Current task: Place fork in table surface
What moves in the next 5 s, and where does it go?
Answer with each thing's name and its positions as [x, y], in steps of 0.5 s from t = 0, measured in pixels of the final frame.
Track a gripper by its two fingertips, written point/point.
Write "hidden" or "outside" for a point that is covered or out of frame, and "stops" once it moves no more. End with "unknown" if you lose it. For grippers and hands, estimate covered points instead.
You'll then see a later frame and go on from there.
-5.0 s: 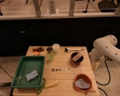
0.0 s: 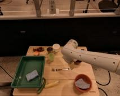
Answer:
robot's right gripper: [72, 69]/[63, 59] [71, 69]/[62, 60] [70, 69]/[61, 60] [68, 69]/[59, 60] [67, 69]/[58, 61] [67, 71]/[57, 63] [66, 72]/[57, 64] [66, 73]/[57, 65] [67, 74]/[58, 66] [65, 73]/[60, 67] [65, 72]/[61, 69]

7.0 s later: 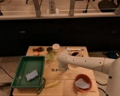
silver metal fork: [60, 70] [60, 70] [60, 70] [60, 70] [60, 70] [61, 70] [61, 72] [61, 70] [62, 66] [62, 65] [62, 65]
robot's right gripper: [63, 75]/[61, 74] [65, 76]/[58, 71] [66, 76]/[57, 68] [66, 75]/[57, 67] [65, 75]/[58, 68] [62, 73]/[60, 71] [62, 72]/[61, 72] [61, 71]/[61, 70] [62, 68]/[61, 67] [62, 65]/[62, 64] [63, 65]/[62, 64]

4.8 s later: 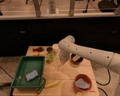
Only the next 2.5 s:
silver metal fork: [62, 64] [62, 65] [61, 67] [60, 69] [60, 70] [60, 70]
robot's right gripper: [63, 65]/[62, 64] [62, 65]/[61, 65] [61, 67]/[60, 67] [60, 70]/[60, 69] [60, 71]/[59, 71] [62, 73]/[57, 70]

